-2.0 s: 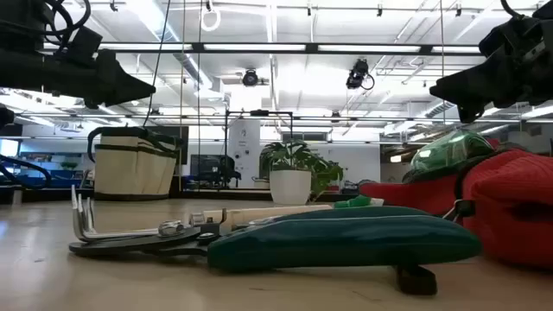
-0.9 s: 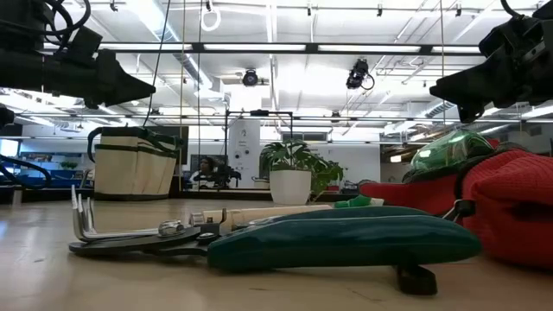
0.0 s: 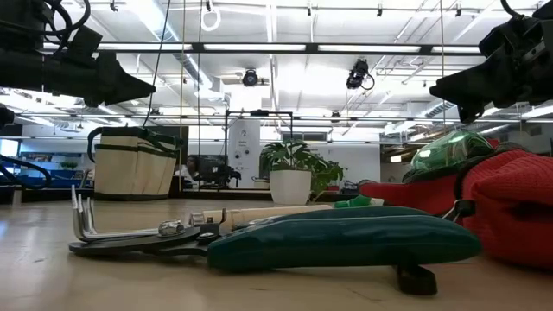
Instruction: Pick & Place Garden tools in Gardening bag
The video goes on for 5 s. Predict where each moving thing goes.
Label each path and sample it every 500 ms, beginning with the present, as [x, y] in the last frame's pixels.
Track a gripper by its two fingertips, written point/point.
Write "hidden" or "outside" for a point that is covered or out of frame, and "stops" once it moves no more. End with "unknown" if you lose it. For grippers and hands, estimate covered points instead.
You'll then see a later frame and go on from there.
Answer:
robot's right gripper: [437, 85]/[431, 91] [437, 85]/[431, 92] [431, 53]/[427, 61] [425, 7]/[420, 18] [399, 38]/[400, 50] [396, 67]/[402, 76] [391, 111]/[398, 117] [389, 120]/[397, 125] [395, 136]/[408, 145] [385, 147]/[401, 157] [398, 181]/[413, 187]

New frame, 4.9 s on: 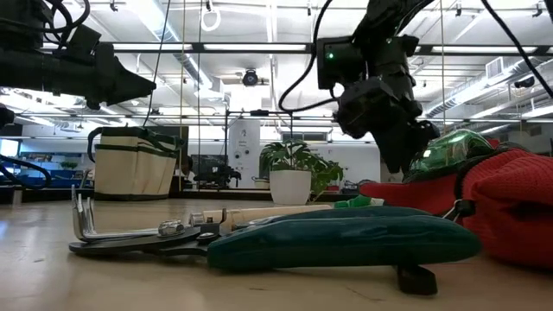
green spray bottle: [432, 164] [432, 164] [432, 164] [432, 164] [432, 164] [432, 164] [432, 164] [429, 163] [406, 158] [364, 137] [300, 108]
robot's right gripper: [395, 177]/[411, 184] [396, 182]/[413, 188] [389, 181]/[407, 189] [390, 183]/[408, 190] [389, 183]/[407, 190] [400, 206]/[418, 210] [401, 218]/[418, 220] [403, 218]/[415, 219] [375, 201]/[386, 205] [329, 157]/[340, 161] [259, 109]/[269, 117]

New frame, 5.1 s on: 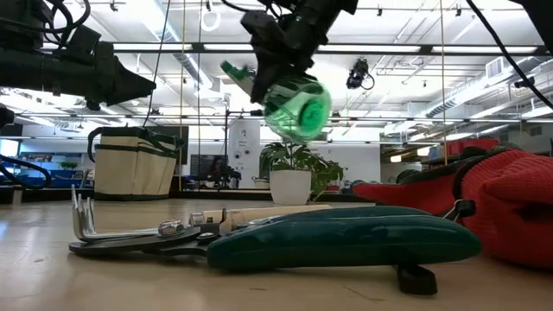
green spray bottle: [286, 102] [244, 73] [215, 41] [205, 26] [204, 24] [204, 24] [204, 25] [180, 27] [180, 27] [181, 28] [185, 32]
robot's left gripper: [150, 93]/[155, 87] [154, 84]/[156, 76] [152, 51]/[147, 36] [137, 10]/outside [137, 8]/outside [160, 10]/outside outside outside outside outside outside
robot's right gripper: [250, 103]/[260, 111] [211, 64]/[219, 74] [183, 12]/[190, 25] outside/[182, 7] outside/[182, 4] outside/[181, 4] outside/[182, 5] outside/[182, 6] outside/[182, 6] outside/[183, 7] outside/[184, 12]

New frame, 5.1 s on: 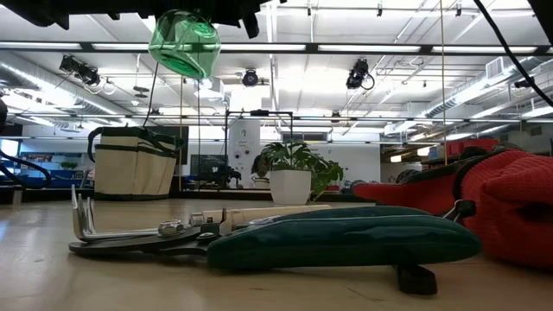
green spray bottle: [187, 34] [187, 33] [194, 40] [196, 45] [202, 50] [206, 54] [208, 56] [209, 56] [206, 54] stops
robot's left gripper: outside outside [215, 1]/outside outside outside outside [193, 6]/outside [194, 8]/outside [202, 17]/outside [205, 6]/outside [204, 4]/outside
robot's right gripper: [179, 2]/[186, 15] [180, 4]/[187, 16] [184, 15]/[192, 26] [186, 21]/[194, 32] [192, 30]/[201, 39] [196, 35]/[204, 43] [196, 35]/[205, 43] [196, 35]/[205, 43] [194, 30]/[204, 38] stops

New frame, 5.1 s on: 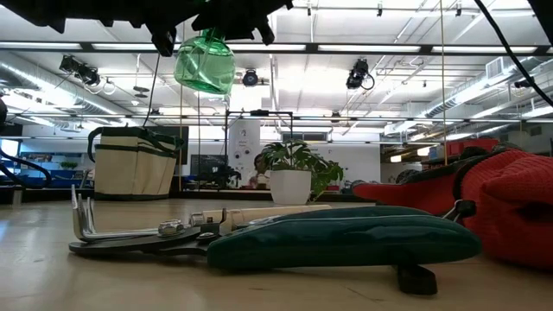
green spray bottle: [206, 52] [210, 47] [211, 46] [213, 44] [218, 42] [221, 39] [213, 40] [202, 45] [188, 56] [165, 76] [155, 91]
robot's left gripper: [203, 3]/outside [203, 2]/outside [198, 7]/[197, 4] [194, 10]/[193, 7] [194, 11]/[194, 9] [194, 11]/[194, 9] [194, 12]/[194, 10] [195, 15]/[195, 13] [187, 43]/[187, 42] [173, 63]/[173, 63] [165, 77]/[165, 76]
robot's right gripper: [194, 30]/[203, 38] [192, 27]/[205, 39] [193, 32]/[205, 41] [194, 26]/[205, 36] [203, 19]/[214, 29] [198, 13]/[213, 27] [202, 6]/[220, 21] [215, 11]/[234, 21] [222, 19]/[240, 28] stops

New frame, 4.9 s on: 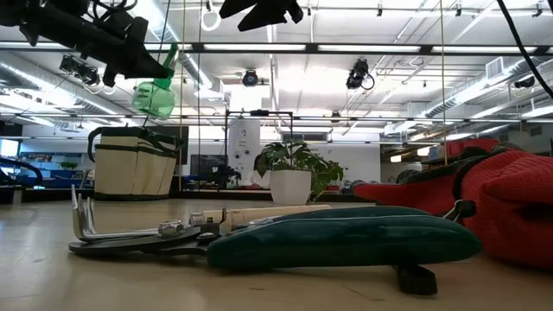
green spray bottle: [156, 90] [151, 95] [149, 108] [147, 120] [148, 128] [149, 134] [151, 139] [152, 140] [145, 131] hidden hidden
robot's left gripper: [166, 75]/[167, 74] [160, 80]/[161, 79] [157, 91]/[157, 90] [154, 100]/[155, 100] [156, 111]/[157, 110] [159, 120]/[160, 119] [156, 123]/[161, 117] [160, 116]/[164, 108] [157, 107]/[160, 103] [156, 111]/[159, 107] [155, 76]/[154, 69]
robot's right gripper: [220, 17]/[238, 29] [221, 19]/[239, 30] [221, 19]/[239, 31] [220, 18]/[238, 30] [220, 17]/[237, 30] [220, 17]/[237, 31] [221, 20]/[238, 33] [224, 25]/[241, 37] [226, 27]/[242, 39] stops

